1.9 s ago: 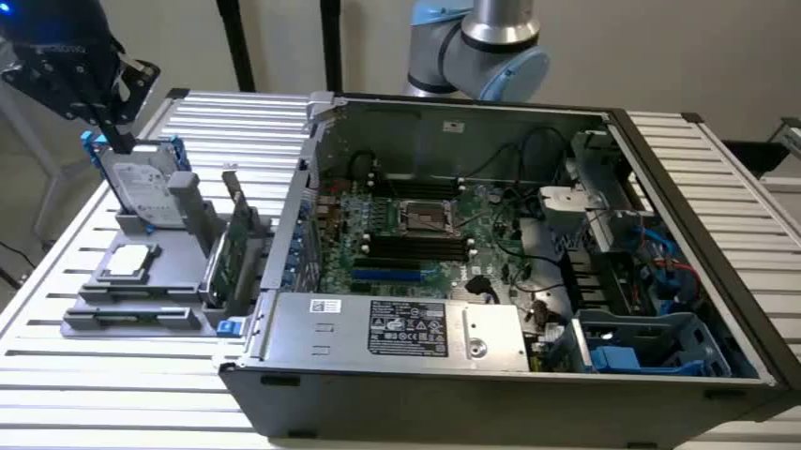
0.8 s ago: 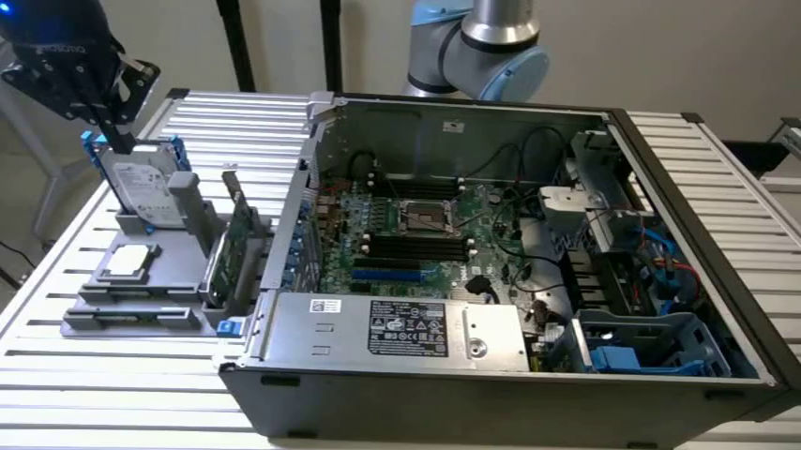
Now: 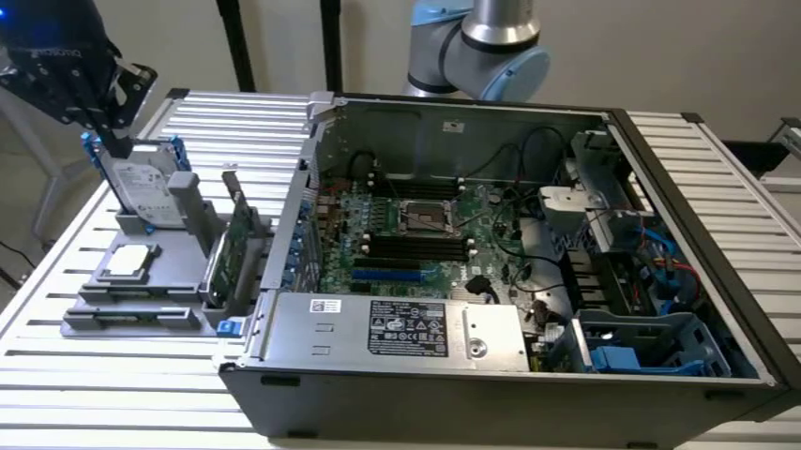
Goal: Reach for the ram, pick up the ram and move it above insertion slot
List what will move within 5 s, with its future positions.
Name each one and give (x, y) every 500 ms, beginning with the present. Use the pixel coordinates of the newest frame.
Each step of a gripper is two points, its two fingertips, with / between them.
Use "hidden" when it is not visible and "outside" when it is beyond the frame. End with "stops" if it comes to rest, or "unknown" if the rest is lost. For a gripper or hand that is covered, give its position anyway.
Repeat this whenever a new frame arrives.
gripper: (127, 151)/(127, 151) (118, 165)/(118, 165) (109, 182)/(108, 182) (99, 200)/(99, 200) (97, 205)/(96, 205) stops

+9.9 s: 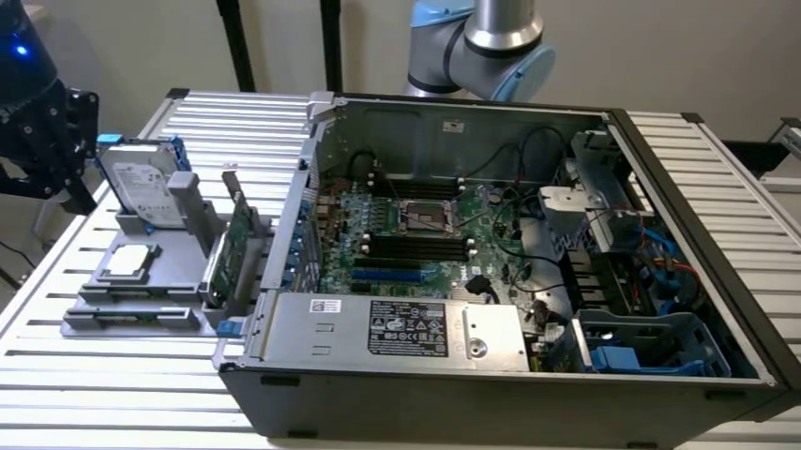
gripper: (86, 210)/(86, 211) (87, 211)/(86, 212) (88, 212)/(88, 213) (89, 213)/(89, 214) (89, 213)/(88, 214) (94, 207)/(85, 223) (97, 211)/(86, 232) (98, 219)/(87, 240) (99, 226)/(88, 247) (100, 232)/(90, 253) (103, 239)/(93, 259)

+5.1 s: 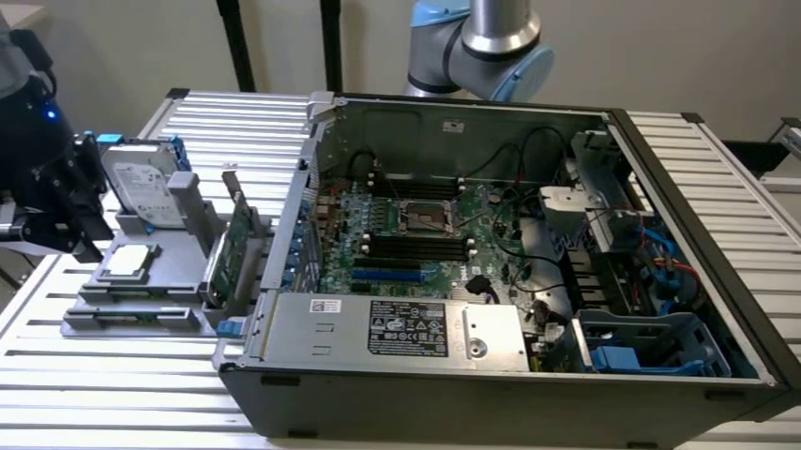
gripper: (104, 240)/(94, 261) (107, 246)/(98, 267) (111, 252)/(101, 273) (115, 257)/(105, 278) (119, 263)/(108, 283) (122, 268)/(112, 288) (125, 274)/(114, 295) (127, 281)/(117, 302) (129, 288)/(119, 308) (132, 293)/(122, 313) (134, 298)/(124, 318)

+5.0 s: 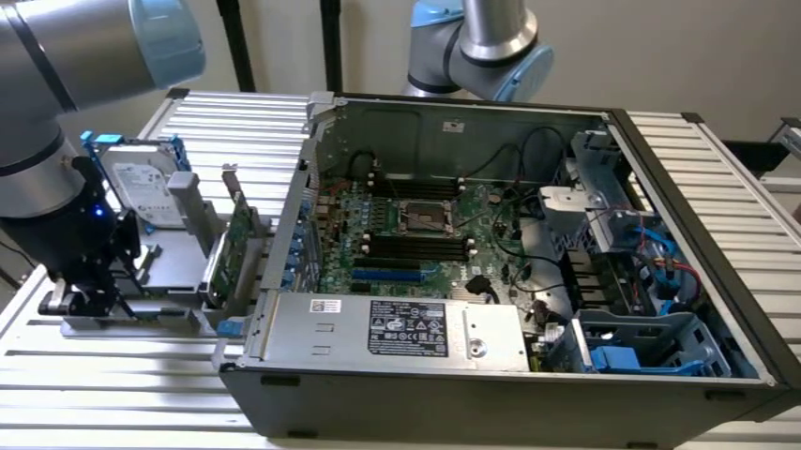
gripper: (134, 298)/(124, 318) (136, 302)/(126, 322) (137, 304)/(128, 325) (137, 306)/(129, 326) (138, 306)/(130, 326) (139, 306)/(130, 326) (138, 309)/(132, 324) stops

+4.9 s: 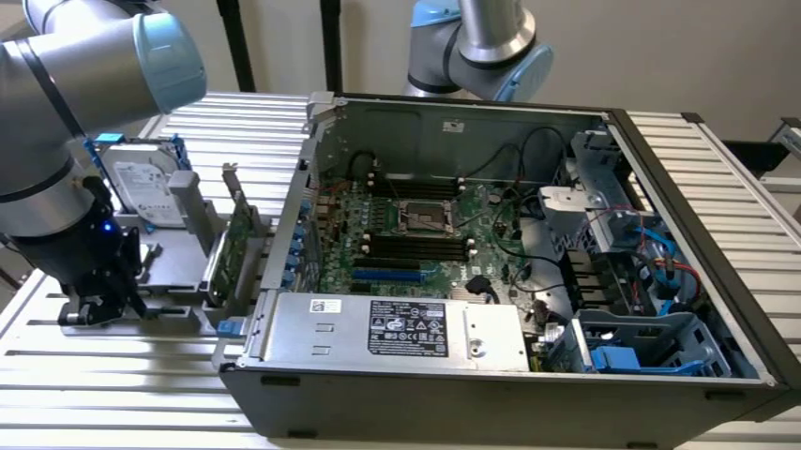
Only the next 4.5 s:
green RAM module: (131, 318) (126, 309) (119, 301) (110, 291) (107, 279) (110, 267) (120, 254) (132, 239) (145, 223) (159, 207)
gripper: (136, 315)/(135, 318) (133, 311)/(132, 314) (127, 303)/(126, 306) (119, 292)/(118, 295) (114, 281)/(113, 283) (116, 268)/(115, 271) (127, 255)/(125, 257) (141, 240)/(140, 242) (157, 224)/(156, 226) (174, 207)/(173, 210)

